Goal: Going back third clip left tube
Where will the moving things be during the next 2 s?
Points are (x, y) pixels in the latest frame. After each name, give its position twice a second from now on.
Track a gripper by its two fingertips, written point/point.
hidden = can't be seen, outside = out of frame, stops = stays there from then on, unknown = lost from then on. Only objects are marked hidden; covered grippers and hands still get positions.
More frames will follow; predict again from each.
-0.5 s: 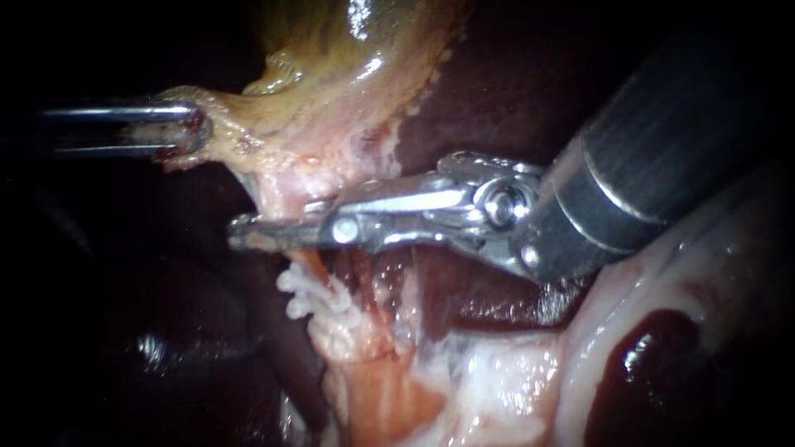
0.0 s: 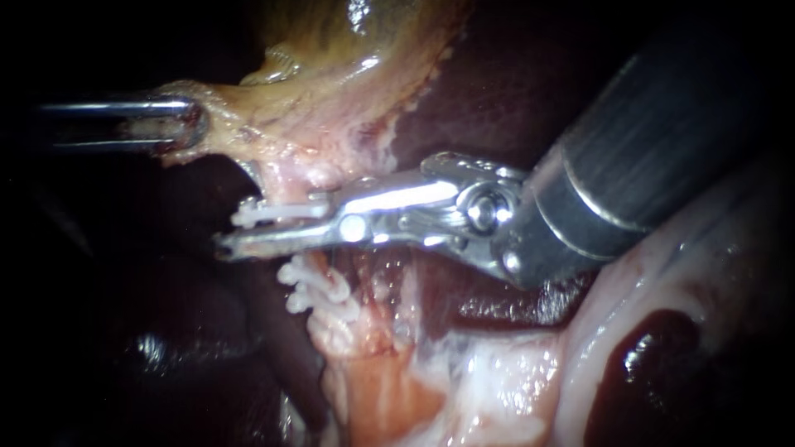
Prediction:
white surgical clip: (281, 212) (280, 197) (277, 197) (277, 197) (299, 202)
yellow-green gallbladder with tubes: (334, 94) (332, 91) (332, 91) (332, 91) (350, 97)
left gripper: (204, 118)/(201, 133) (201, 115)/(199, 130) (199, 115)/(196, 130) (199, 117)/(196, 132) (229, 125)/(225, 140)
right gripper: (238, 217)/(217, 250) (252, 202)/(247, 251) (339, 201)/(340, 283) (484, 199)/(489, 286) (491, 199)/(496, 287)

